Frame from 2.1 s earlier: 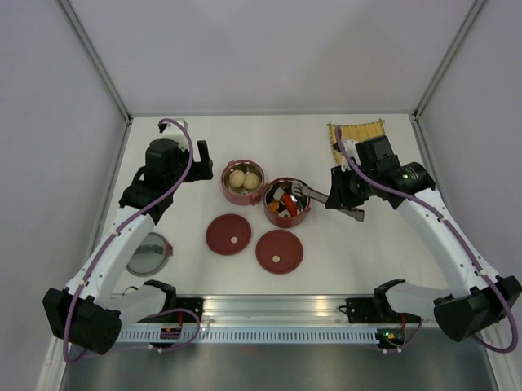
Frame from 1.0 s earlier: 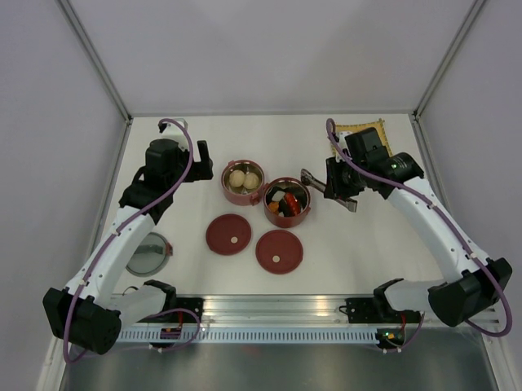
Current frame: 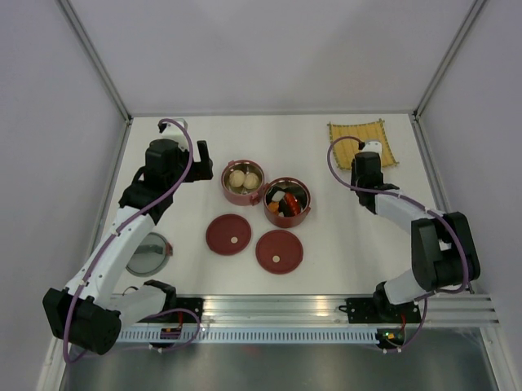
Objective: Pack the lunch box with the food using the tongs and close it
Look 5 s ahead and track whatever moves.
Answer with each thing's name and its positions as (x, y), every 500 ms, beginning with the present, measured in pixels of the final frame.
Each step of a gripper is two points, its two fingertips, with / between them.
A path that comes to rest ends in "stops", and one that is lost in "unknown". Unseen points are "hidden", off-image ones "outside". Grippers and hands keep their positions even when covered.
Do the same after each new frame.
round red lid: (279, 251) (279, 251) (279, 251) (279, 251) (279, 251) (279, 251) (279, 252) (277, 253) (270, 223) (282, 199) (285, 194)
robot's left gripper: (182, 163)/(210, 162) (181, 163)/(210, 162) (181, 163)/(210, 162) (184, 159)/(213, 159) (210, 174)/(231, 176) (240, 243)/(258, 244) (241, 246)/(259, 246) (234, 245)/(255, 244) (214, 213)/(237, 207) (215, 194)/(239, 189) (228, 192)/(251, 189)
robot's right gripper: (359, 180)/(368, 180) (358, 184)/(373, 185) (358, 163)/(384, 164) (345, 173)/(369, 175) (316, 240)/(334, 241) (295, 260)/(312, 258) (295, 254)/(306, 254) (301, 256)/(301, 256) (292, 216)/(292, 216) (310, 185)/(310, 185) (309, 196)/(309, 196)

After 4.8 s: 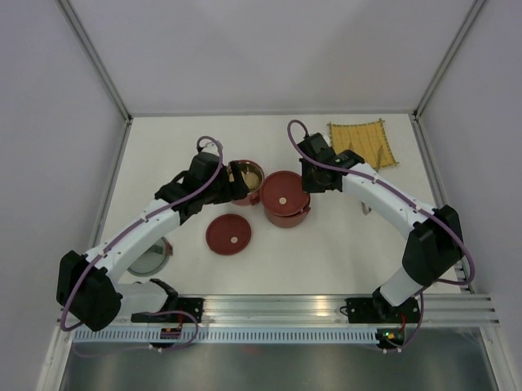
robot's left gripper: (224, 193)/(247, 189) (232, 192)/(254, 188) (235, 194)/(257, 191) (240, 193)/(260, 191) (242, 193)/(262, 191) (247, 192)/(265, 190) (261, 188)/(263, 188) (275, 192)/(275, 192) (272, 185)/(272, 185) (272, 187)/(272, 187) (274, 200)/(274, 200)
robot's right gripper: (308, 190)/(308, 190) (310, 198)/(310, 198) (311, 195)/(311, 195) (310, 195)/(310, 195) (310, 196)/(310, 196) (307, 191)/(311, 191) (306, 176)/(309, 176) (303, 184)/(303, 184) (301, 189)/(301, 189) (301, 189)/(301, 189) (304, 192)/(304, 192)

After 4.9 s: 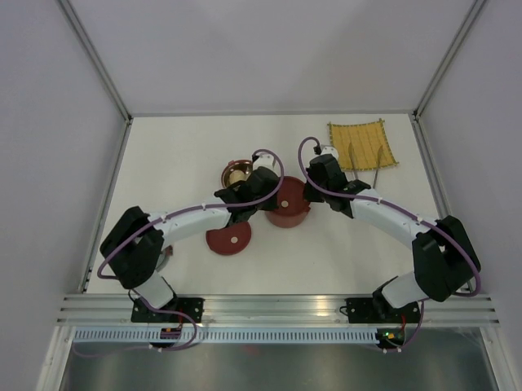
robot's left gripper: (275, 198)/(275, 198) (278, 199)/(278, 199) (278, 198)/(278, 198) (263, 199)/(268, 199) (239, 185)/(257, 185) (233, 194)/(253, 194) (273, 194)/(274, 194) (281, 202)/(281, 202) (286, 205)/(286, 205) (297, 205)/(297, 205) (293, 214)/(293, 214)
robot's right gripper: (304, 192)/(304, 192) (301, 192)/(301, 192) (290, 184)/(290, 184) (292, 184)/(292, 184) (288, 179)/(288, 179) (288, 182)/(288, 182) (291, 185)/(291, 185) (291, 186)/(291, 186) (292, 187)/(292, 187) (288, 183)/(288, 183) (296, 187)/(296, 187)

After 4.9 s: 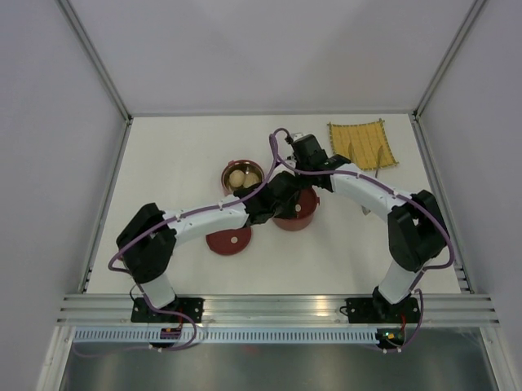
round red lid: (294, 199) (295, 199) (296, 199) (296, 200) (297, 199) (296, 200) (295, 196) (296, 188) (295, 196) (295, 201) (295, 202)
robot's left gripper: (294, 210)/(294, 210) (276, 207)/(276, 207) (264, 203)/(272, 204) (263, 204)/(271, 205) (264, 203)/(277, 205) (271, 201)/(273, 201) (272, 193)/(273, 193) (274, 176)/(274, 176) (273, 186)/(274, 186) (274, 197)/(274, 197) (274, 193)/(274, 193)
robot's right gripper: (292, 186)/(292, 186) (305, 193)/(305, 193) (309, 194)/(315, 194) (314, 191)/(322, 190) (314, 193)/(322, 192) (315, 195)/(320, 194) (317, 194)/(317, 194) (320, 184)/(320, 184) (318, 198)/(318, 198) stops

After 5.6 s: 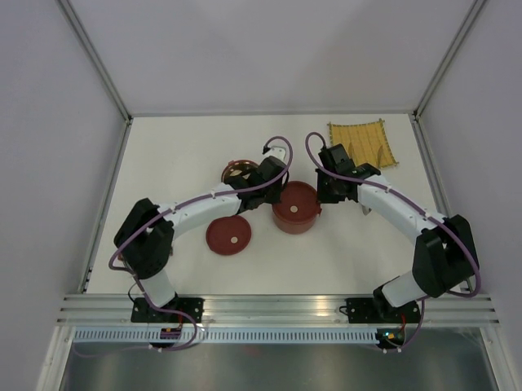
red container with mixed food: (294, 209) (294, 209) (294, 209) (294, 209) (294, 209) (294, 209) (294, 209) (294, 208) (294, 208) (292, 204) (288, 198)
round red lid: (295, 202) (295, 202) (295, 202) (295, 202) (295, 202) (295, 202) (295, 202) (295, 202) (295, 202) (293, 197) (289, 191)
robot's left gripper: (275, 193)/(275, 193) (264, 192)/(272, 194) (261, 202)/(268, 204) (265, 180)/(278, 182) (269, 192)/(281, 195) (270, 195)/(281, 195) (270, 195)/(281, 195) (268, 201)/(278, 202) (269, 207)/(279, 208) (267, 204)/(276, 205) (263, 198)/(272, 198)
robot's right gripper: (318, 201)/(319, 201) (312, 203)/(320, 203) (312, 202)/(320, 202) (313, 202)/(321, 201) (313, 202)/(322, 201) (312, 201)/(322, 200) (313, 205)/(322, 204) (311, 214)/(321, 212) (310, 211)/(319, 210) (303, 192)/(311, 190) (297, 182)/(303, 180)

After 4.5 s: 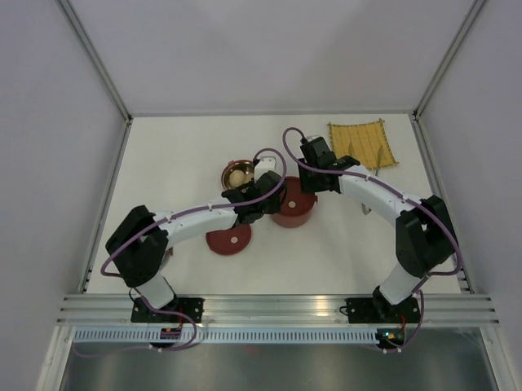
red container with mixed food: (292, 203) (287, 197) (284, 192) (284, 189) (285, 193) (267, 195) (244, 209) (244, 213) (244, 212) (252, 205) (262, 194)
red container with buns: (243, 182) (243, 182) (243, 182) (242, 181) (239, 180) (234, 178) (234, 174) (234, 173) (234, 173) (234, 172) (231, 170)
round red lid: (293, 196) (288, 190) (285, 185) (285, 182) (288, 186) (281, 192) (237, 212) (231, 217) (231, 218) (241, 210) (258, 192)
round red lid: (228, 235) (228, 235) (228, 235) (228, 235) (228, 235) (228, 235) (206, 247) stops
robot's left gripper: (267, 204)/(276, 205) (263, 198)/(272, 198) (260, 190)/(268, 191) (261, 189)/(267, 191) (269, 198)/(274, 200) (287, 238)/(290, 240) (267, 233)/(271, 235) (220, 178)/(241, 178) (220, 211)/(236, 204) (247, 203)/(255, 201) (275, 190)/(283, 190)
robot's right gripper: (303, 192)/(311, 190) (297, 182)/(303, 180) (289, 174)/(296, 172) (286, 169)/(293, 166) (295, 177)/(301, 176) (295, 185)/(299, 184) (309, 214)/(309, 213) (295, 199)/(315, 192) (272, 193)/(288, 186) (274, 202)/(282, 199) (305, 204)/(313, 203)

